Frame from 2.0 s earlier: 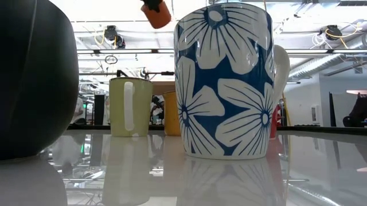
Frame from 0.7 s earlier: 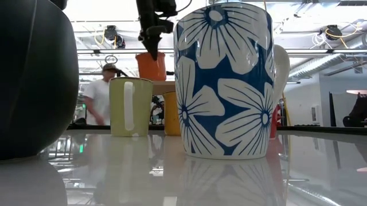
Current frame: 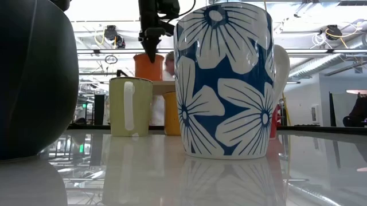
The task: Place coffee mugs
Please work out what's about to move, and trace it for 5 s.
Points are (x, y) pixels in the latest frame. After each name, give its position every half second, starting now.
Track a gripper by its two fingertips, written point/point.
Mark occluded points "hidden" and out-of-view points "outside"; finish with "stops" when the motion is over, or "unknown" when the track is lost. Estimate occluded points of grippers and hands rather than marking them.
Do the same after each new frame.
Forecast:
robot's left gripper: (152, 61)/(152, 61) (152, 63)/(153, 63) (151, 64)/(152, 64) (149, 69)/(150, 69) (148, 70)/(151, 71) (147, 51)/(152, 52) (151, 18)/(156, 14) outside (158, 9)/outside (121, 30)/(121, 20) (111, 53)/(108, 47)
robot's right gripper: outside outside outside outside outside outside outside outside outside outside (243, 14)/(238, 19)

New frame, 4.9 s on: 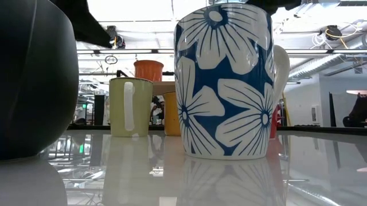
red mug: (257, 110) (257, 110) (257, 110) (257, 110) (257, 110) (264, 108) hidden hidden hidden (221, 13) hidden
robot's left gripper: (113, 49)/(111, 42) (109, 55)/(106, 49) (109, 55)/(106, 48) (109, 55)/(106, 48) (109, 55)/(106, 48) (109, 55)/(106, 48) (109, 56)/(106, 49) (109, 56)/(106, 49) (109, 55)/(106, 48) (109, 55)/(106, 48) (112, 51)/(109, 44)
robot's right gripper: (241, 9)/(236, 14) (251, 22)/(245, 31) (262, 58)/(256, 63) (260, 67)/(255, 70) (265, 75)/(259, 77) (264, 94)/(262, 94) (263, 86)/(262, 86) (244, 40)/(243, 40) (227, 16)/(227, 17) (218, 19)/(218, 19) (198, 34)/(198, 34)

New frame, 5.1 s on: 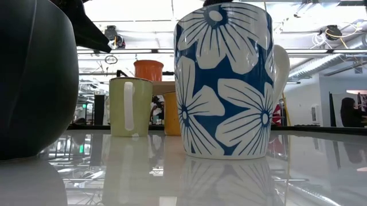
red mug: hidden hidden (185, 63) (184, 67) (184, 68) (183, 68) (183, 69) stops
robot's left gripper: (112, 51)/(109, 44) (112, 51)/(109, 44) (112, 51)/(109, 44) (112, 52)/(109, 45) (112, 52)/(108, 45) (112, 52)/(108, 45) (112, 52)/(108, 45) (112, 52)/(108, 45) (110, 53)/(107, 46) (106, 51)/(101, 42) (103, 48)/(96, 37)
robot's right gripper: (195, 38)/(195, 38) (189, 55)/(189, 55) (185, 56)/(185, 56) (184, 65)/(184, 66) (181, 64)/(181, 64) (179, 63)/(179, 63) (178, 62)/(178, 62) (175, 60)/(175, 60) (173, 48)/(175, 46) (175, 47)/(177, 48) (186, 62)/(188, 61)

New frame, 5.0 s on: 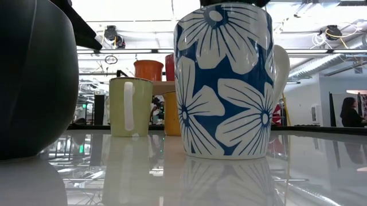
robot's right gripper: (186, 62)/(188, 61) (193, 71)/(194, 71) (188, 69)/(189, 69) (194, 74)/(194, 74) (196, 70)/(196, 70) (196, 70)/(196, 70) (195, 67)/(195, 67) (191, 73)/(191, 73) (189, 75)/(189, 75) (194, 56)/(194, 56) (206, 64)/(206, 64)

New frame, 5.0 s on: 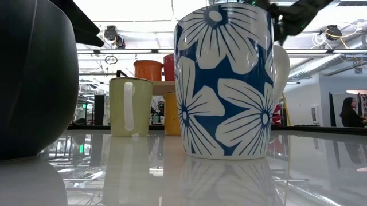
robot's left gripper: (104, 45)/(99, 33) (105, 44)/(99, 34) (105, 42)/(98, 28) (110, 38)/(100, 22) (67, 52)/(53, 34) outside outside outside outside outside outside
robot's right gripper: (206, 64)/(206, 64) (217, 40)/(217, 40) (223, 26)/(223, 26) (226, 32)/(226, 32) (230, 36)/(230, 36) stops

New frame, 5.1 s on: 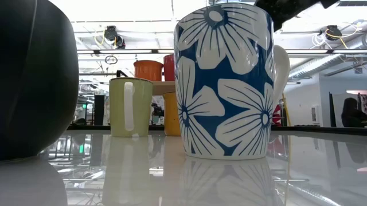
white mug with yellow dots: hidden hidden hidden (86, 23) (103, 24) (121, 24) (138, 24) (165, 14) (191, 4) (208, 0) (217, 0)
robot's left gripper: outside outside (31, 27)/(31, 26) (72, 18)/(72, 18) (105, 11)/(105, 10) (122, 18)/(123, 17) (123, 17)/(123, 17) (122, 18)/(124, 15) (119, 6)/outside outside outside
robot's right gripper: (228, 37)/(228, 37) (225, 35)/(225, 35) (216, 34)/(216, 34) (175, 6)/(178, 8) outside (146, 3)/outside (147, 9)/(151, 4) (153, 16)/(155, 13) outside outside outside

